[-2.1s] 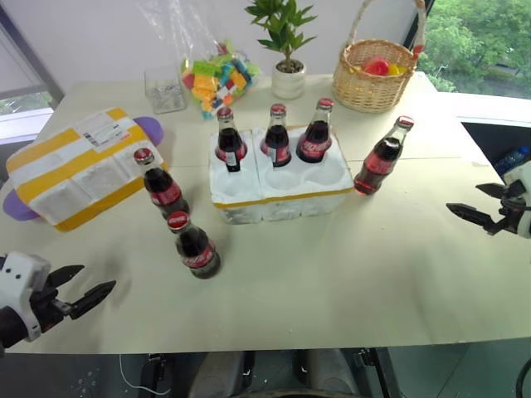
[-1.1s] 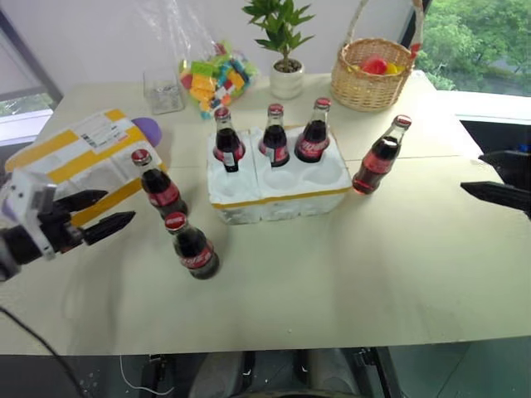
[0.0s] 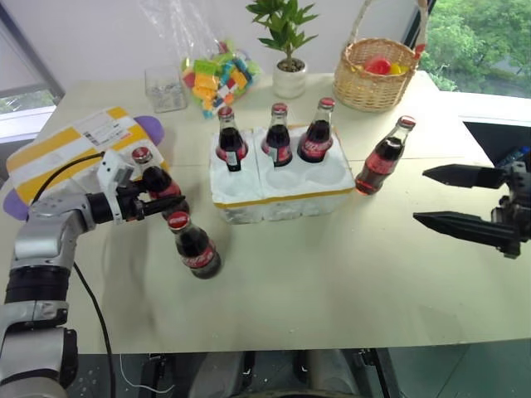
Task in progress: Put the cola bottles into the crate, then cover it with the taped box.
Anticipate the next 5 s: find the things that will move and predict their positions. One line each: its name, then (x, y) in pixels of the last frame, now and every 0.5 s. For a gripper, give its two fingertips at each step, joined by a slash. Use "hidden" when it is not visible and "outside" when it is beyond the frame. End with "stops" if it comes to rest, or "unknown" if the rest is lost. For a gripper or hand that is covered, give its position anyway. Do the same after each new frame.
glass cola bottle: (163, 188) (164, 146) (220, 132) (231, 152) (237, 171) (237, 170) (241, 169) (241, 169) (241, 169) (243, 169) (246, 167)
glass cola bottle: (195, 247) (197, 245) (197, 245) (197, 245) (195, 245) (199, 244) (202, 243) (203, 240) (206, 229) (216, 191) (214, 169)
glass cola bottle: (382, 158) (386, 158) (386, 158) (385, 157) (382, 156) (386, 158) (392, 159) (392, 159) (392, 159) (393, 160) (396, 160)
white foam box with yellow tape: (85, 166) (87, 164) (85, 162) (83, 162) (81, 164) (87, 163) (94, 160) (94, 160) (94, 160) (95, 159) (99, 157)
left gripper: (162, 179)/(186, 197) (168, 139)/(192, 167) (222, 123)/(241, 154) (235, 147)/(250, 178) (211, 133)/(217, 164) (185, 175)/(187, 213) (188, 222)/(187, 267) (206, 223)/(211, 267) (212, 214)/(223, 256) (223, 181)/(239, 221) (221, 161)/(235, 197)
right gripper: (421, 173)/(412, 215) (409, 172)/(398, 211) (412, 174)/(397, 211) (416, 177)/(397, 212) (412, 171)/(395, 204) (399, 176)/(391, 213) (393, 179)/(391, 219) (397, 177)/(392, 216) (397, 179)/(391, 217) (395, 183)/(388, 220) (397, 185)/(387, 221)

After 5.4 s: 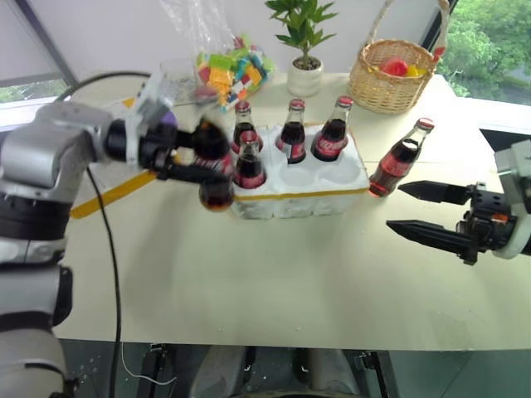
glass cola bottle: (249, 166) (236, 168) (236, 168) (236, 168) (236, 168) (232, 169) (230, 169) (230, 169) (233, 168) stops
glass cola bottle: (212, 152) (256, 120) (292, 116) (295, 118) (300, 116) (297, 121) (294, 129) (287, 162) stops
glass cola bottle: (399, 161) (385, 157) stops
white foam box with yellow tape: (102, 156) (87, 162) stops
left gripper: (220, 145)/(231, 178) (264, 117)/(279, 151) (303, 114)/(318, 135) (305, 114)/(319, 134) (309, 114)/(324, 137) (304, 116)/(317, 143) (300, 124)/(313, 150) (300, 110)/(315, 144) (296, 49)/(311, 85) (175, 147)/(178, 183) (170, 172)/(180, 211)
right gripper: (397, 187)/(386, 222) (397, 187)/(384, 221) (396, 185)/(382, 216) (393, 185)/(377, 216) (392, 184)/(376, 216) (395, 185)/(378, 216) (397, 183)/(380, 214) (401, 179)/(384, 211) (407, 175)/(388, 206) (422, 161)/(396, 181) (402, 153)/(377, 167)

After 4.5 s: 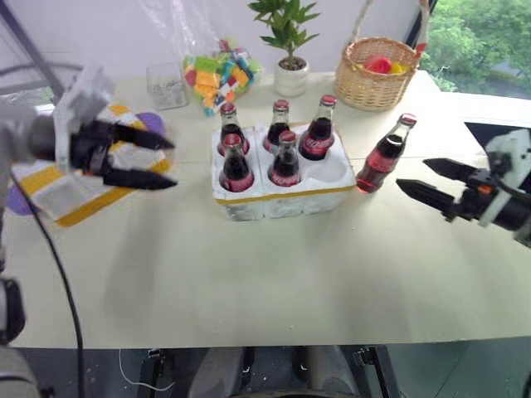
glass cola bottle: (383, 156) (383, 156) (380, 156) (382, 142) (353, 116) (330, 147) (323, 157) (331, 160) stops
white foam box with yellow tape: (86, 163) (86, 163) (82, 165) (78, 167) (81, 166) (79, 167) (80, 166) (89, 162) (89, 158) (90, 153) (91, 147)
left gripper: (175, 147)/(178, 183) (170, 172)/(180, 211) (173, 175)/(186, 214) (179, 181)/(190, 220) (180, 181)/(192, 219) (165, 179)/(181, 215) (92, 175)/(122, 199) (25, 190)/(49, 206) (18, 184)/(38, 196) (19, 175)/(37, 187) (21, 166)/(37, 178)
right gripper: (422, 161)/(396, 181) (402, 153)/(377, 167) (382, 153)/(360, 162) (383, 143)/(362, 153) (352, 123)/(327, 134) (337, 146)/(317, 163) (362, 131)/(343, 158) (377, 136)/(363, 170) (384, 139)/(371, 175) (391, 143)/(379, 179) (398, 148)/(387, 183)

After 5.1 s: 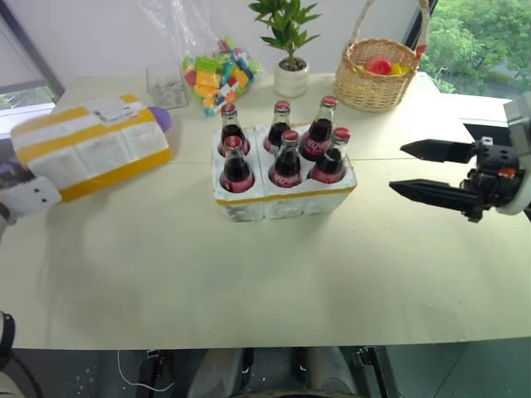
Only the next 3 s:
white foam box with yellow tape: (91, 146) (127, 91) (169, 34) (228, 17) (284, 90) (285, 120) (285, 138)
left gripper: (22, 164)/(37, 176) (35, 98)/(47, 108) (59, 37)/(68, 46) (107, 15)/(114, 24) (176, 79)/(182, 96) (172, 100)/(185, 139) (164, 138)/(175, 187)
right gripper: (400, 148)/(388, 184) (402, 150)/(388, 184) (402, 149)/(387, 181) (406, 152)/(388, 181) (411, 153)/(392, 181) stops

